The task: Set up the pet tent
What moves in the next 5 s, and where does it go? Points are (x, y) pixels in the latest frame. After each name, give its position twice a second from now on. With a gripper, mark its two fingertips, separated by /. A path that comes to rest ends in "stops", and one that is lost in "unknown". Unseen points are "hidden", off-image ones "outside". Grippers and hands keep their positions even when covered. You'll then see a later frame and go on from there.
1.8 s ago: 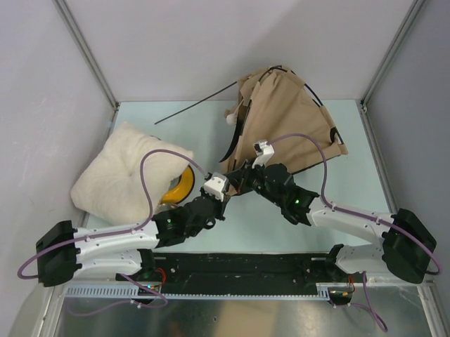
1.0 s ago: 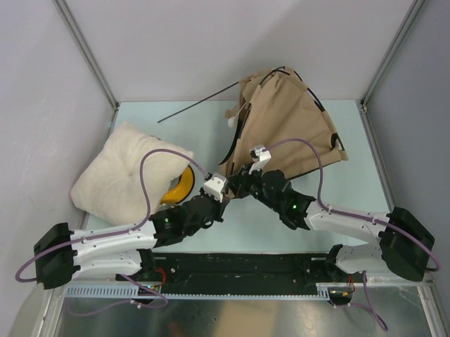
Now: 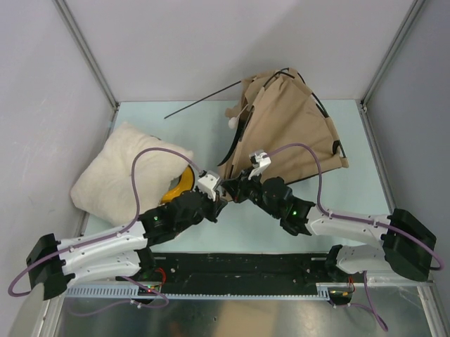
tan fabric pet tent: (283, 131) (290, 130) (292, 135) (298, 145) (301, 151) (301, 151) (301, 151) (301, 151) (301, 151) (296, 146) (289, 140)
thin black tent pole: (243, 81) (264, 68) (264, 79) (269, 93) (271, 99) (271, 99) (271, 99) (271, 99) (270, 101) (258, 98) (242, 93)
robot's left gripper: (226, 201)/(226, 201) (220, 207)/(223, 209) (201, 195)/(214, 200) (182, 162)/(203, 165) (187, 153)/(207, 156) (181, 150)/(203, 152) (177, 152)/(199, 154) (175, 156)/(197, 158) (174, 158)/(195, 160) (170, 159)/(192, 161) (156, 143)/(181, 145)
robot's right gripper: (222, 180)/(222, 180) (226, 178)/(226, 178) (234, 193)/(234, 193) (245, 207)/(253, 203) (261, 204)/(280, 201) (269, 165)/(290, 165) (260, 137)/(281, 139) (264, 137)/(280, 138) (274, 138)/(274, 138) (287, 133)/(287, 133) (303, 122)/(303, 122)

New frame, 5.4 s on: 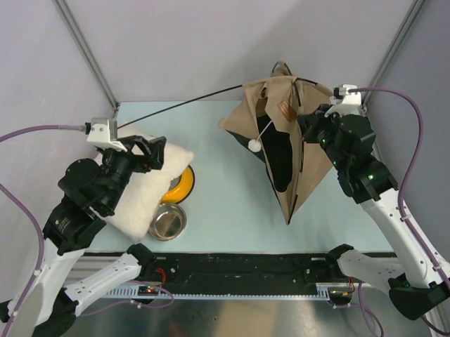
tan fabric pet tent: (283, 135) (289, 140) (294, 142) (297, 142) (290, 135) (283, 130) (284, 127) (287, 128) stops
thin black tent pole: (229, 88) (234, 108) (237, 122) (238, 129) (234, 127) (233, 128) (237, 135) (241, 137) (246, 140) stops
robot's left gripper: (138, 135)/(165, 136) (139, 136)/(166, 138) (178, 144)/(202, 150) (190, 158)/(207, 165) (206, 168)/(206, 168) (215, 163)/(215, 163) (230, 161)/(230, 161) (236, 163)/(236, 163) (243, 164)/(243, 164) stops
robot's right gripper: (300, 116)/(300, 116) (299, 125)/(299, 125) (313, 126)/(313, 126) (318, 127)/(318, 127) (316, 128)/(327, 123) (304, 134)/(323, 126) (241, 198)/(254, 188) (212, 206)/(225, 199) (208, 204)/(215, 202) (206, 208)/(209, 208) (208, 209)/(208, 209)

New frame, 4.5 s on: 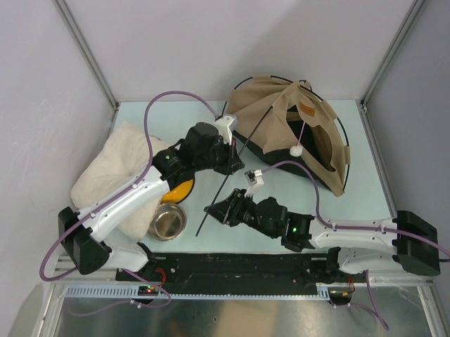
tan fabric pet tent: (290, 128) (290, 128) (290, 127) (294, 121) (298, 118) (300, 118) (300, 114) (299, 112) stops
thin black tent pole: (247, 140) (248, 140) (252, 135) (263, 133) (276, 133) (278, 132) (280, 122) (275, 113) (271, 112) stops
robot's left gripper: (243, 164)/(243, 164) (239, 162)/(245, 164) (222, 144)/(245, 153) (196, 121)/(222, 125) (226, 140)/(245, 145) (259, 140)/(274, 151) (256, 141)/(272, 149) (253, 155)/(269, 162) (266, 142)/(284, 147) (272, 124)/(290, 129) (279, 132)/(299, 142)
robot's right gripper: (205, 208)/(209, 208) (208, 209)/(208, 209) (218, 208)/(218, 208) (228, 208)/(228, 208) (248, 195)/(248, 195) (252, 206)/(252, 206) (246, 185)/(246, 185) (233, 162)/(233, 162) (224, 162)/(224, 162) (226, 157)/(226, 157) (226, 157)/(226, 157)

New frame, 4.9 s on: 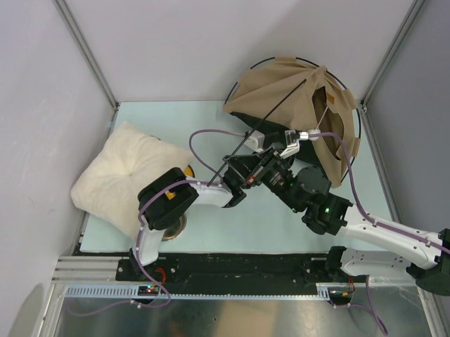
tan fabric pet tent: (297, 113) (297, 113) (296, 112) (296, 113) (296, 113) (296, 113) (295, 114) (296, 116) (292, 118) (287, 118) (284, 116)
thin black tent pole: (271, 112) (271, 112) (270, 112) (269, 112) (269, 112) (270, 112) (274, 114) (280, 117) (272, 116) (258, 116) (251, 111)
robot's left gripper: (279, 132)/(299, 142) (277, 123)/(295, 130) (282, 114)/(295, 120) (284, 116)/(296, 122) (286, 118)/(294, 122) (290, 118)/(290, 118) (282, 126)/(282, 126) (277, 141)/(277, 141) (262, 160)/(262, 160) (255, 168)/(255, 168) (253, 175)/(253, 175)
robot's right gripper: (226, 157)/(226, 157) (225, 157)/(225, 157) (224, 157)/(224, 157) (223, 157)/(223, 157) (223, 157)/(223, 157) (223, 157)/(223, 157) (235, 165)/(235, 165) (251, 182)/(251, 182) (264, 186)/(264, 186) (250, 179)/(250, 179) (244, 167)/(244, 167)

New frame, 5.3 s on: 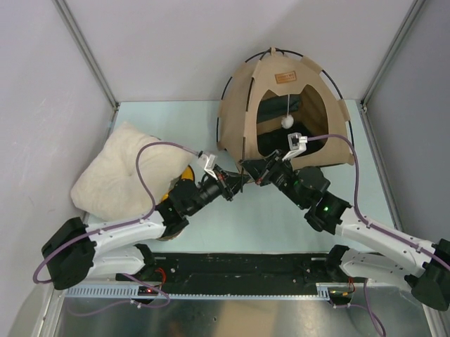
tan fabric pet tent: (283, 114) (281, 116) (280, 120) (280, 126) (275, 133) (269, 139) (264, 140) (263, 140) (262, 140) (260, 135) (258, 130)
thin black tent pole: (247, 107) (241, 108) (239, 110) (241, 115) (236, 120) (226, 123) (219, 122) (218, 123) (216, 123) (215, 120) (213, 117)
robot's left gripper: (249, 176)/(249, 176) (245, 182)/(245, 182) (242, 185)/(242, 185) (239, 191)/(239, 191) (231, 194)/(231, 194) (216, 194)/(216, 194) (208, 193)/(208, 193) (207, 194)/(207, 194) (205, 194)/(205, 194) (203, 193)/(203, 193) (198, 186)/(198, 186)
robot's right gripper: (241, 159)/(241, 159) (235, 157)/(235, 157) (229, 162)/(229, 162) (229, 170)/(231, 170) (230, 186)/(244, 179) (219, 194)/(227, 189) (200, 203)/(209, 197) (195, 195)/(200, 192) (193, 190)/(197, 189) (195, 183)/(195, 183) (195, 167)/(195, 167)

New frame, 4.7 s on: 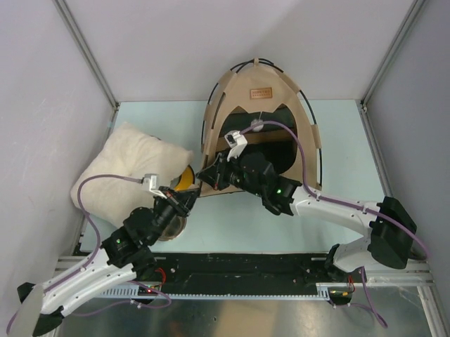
robot's right gripper: (198, 173)/(198, 173) (193, 164)/(193, 164) (193, 159)/(193, 159) (192, 157)/(192, 157) (193, 157)/(193, 157) (194, 157)/(194, 157) (194, 158)/(194, 158) (192, 160)/(192, 160) (195, 163)/(195, 163) stops

